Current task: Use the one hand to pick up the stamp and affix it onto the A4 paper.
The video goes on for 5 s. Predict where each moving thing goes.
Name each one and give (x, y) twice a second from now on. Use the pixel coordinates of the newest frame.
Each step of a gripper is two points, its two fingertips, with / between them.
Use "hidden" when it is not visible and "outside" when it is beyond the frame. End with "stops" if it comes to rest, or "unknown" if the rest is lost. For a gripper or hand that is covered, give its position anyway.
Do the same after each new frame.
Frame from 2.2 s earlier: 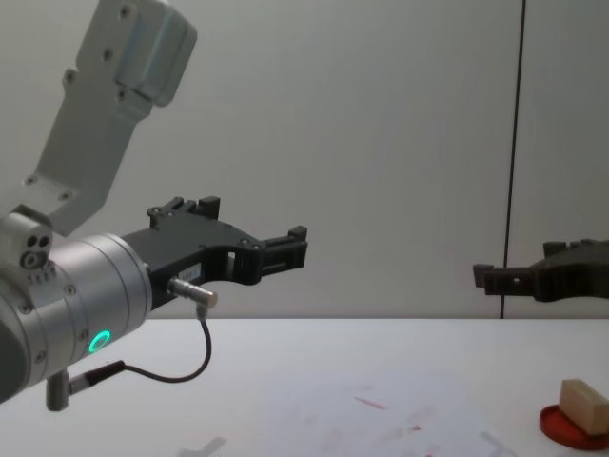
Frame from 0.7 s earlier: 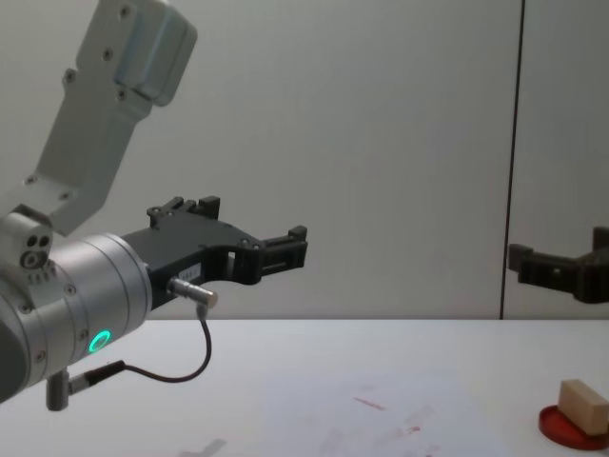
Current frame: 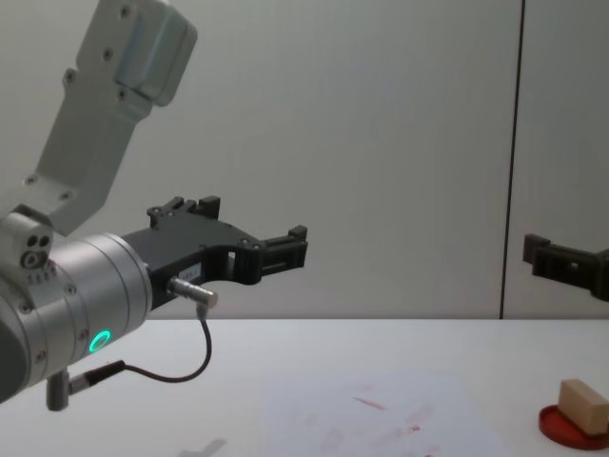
robot's right gripper: (525, 246)/outside (534, 252)/outside (546, 283)/outside (557, 310)/outside (561, 334)/outside (562, 363)/outside (553, 375)/outside (547, 388)/outside (549, 391)/outside (566, 391)/(595, 391) (572, 391)/(590, 390)

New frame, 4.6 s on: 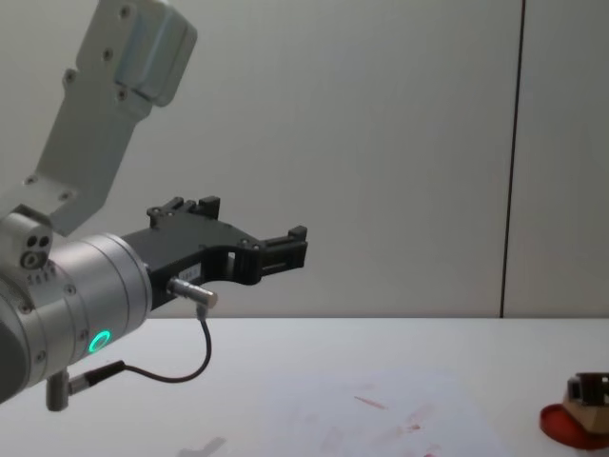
wooden block stamp: (588, 407) (590, 407) (592, 411) (590, 398) (563, 344) (511, 318) (456, 306) (413, 328) (413, 355) (406, 382) (394, 411)
robot's right gripper: (569, 391)/(592, 391) (571, 391)/(589, 391) (573, 396)/(591, 396) (573, 387)/(591, 386) (546, 323)/(563, 320) (494, 295)/(509, 291) (438, 294)/(450, 289) (388, 319)/(398, 312) (395, 355)/(403, 345) (380, 368)/(388, 358) (367, 407)/(376, 395)

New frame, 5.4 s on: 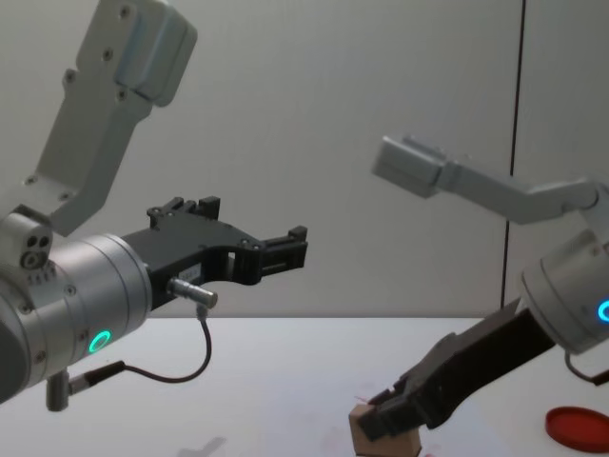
white A4 paper with red marks: (376, 426) (376, 426) (376, 426) (376, 426) (374, 427) (373, 428) (376, 431) (379, 433) (380, 435) stops
robot's right gripper: (364, 430)/(372, 418) (363, 455)/(371, 444) outside outside outside outside outside outside outside outside outside

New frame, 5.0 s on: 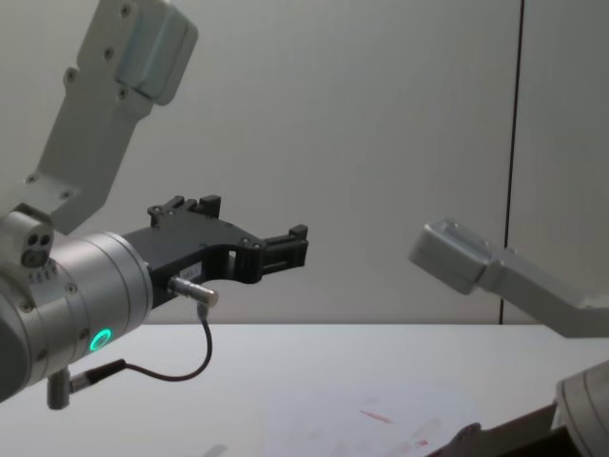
wooden block stamp: hidden hidden hidden (377, 414) (401, 383) (466, 367) (535, 351) (561, 353) (580, 366) (599, 378) (603, 390)
white A4 paper with red marks: (381, 439) (382, 429) (383, 419) (384, 423) stops
robot's right gripper: outside outside outside (352, 402)/(363, 392) (380, 376)/(392, 368) (447, 357)/(461, 351) (525, 340)/(540, 334) (543, 342)/(557, 337) (567, 362)/(582, 357) (587, 371)/(603, 366) (587, 379)/(602, 374)

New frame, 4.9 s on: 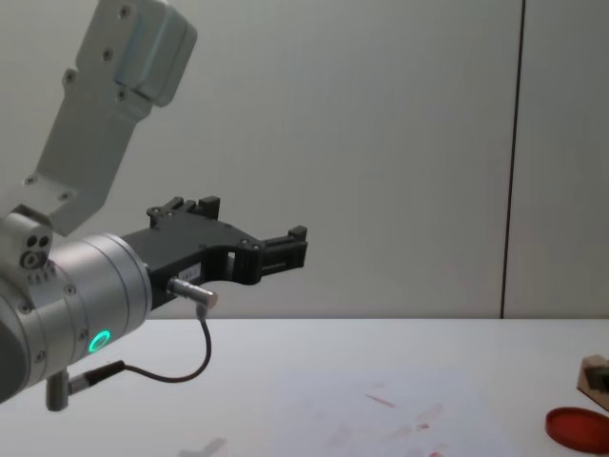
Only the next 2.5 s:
wooden block stamp: (603, 385) (600, 413) (604, 418) stops
robot's right gripper: (588, 377)/(603, 372) (583, 383)/(603, 376) (565, 391)/outside (552, 381)/outside (522, 323)/(586, 299) (495, 270)/(559, 246)

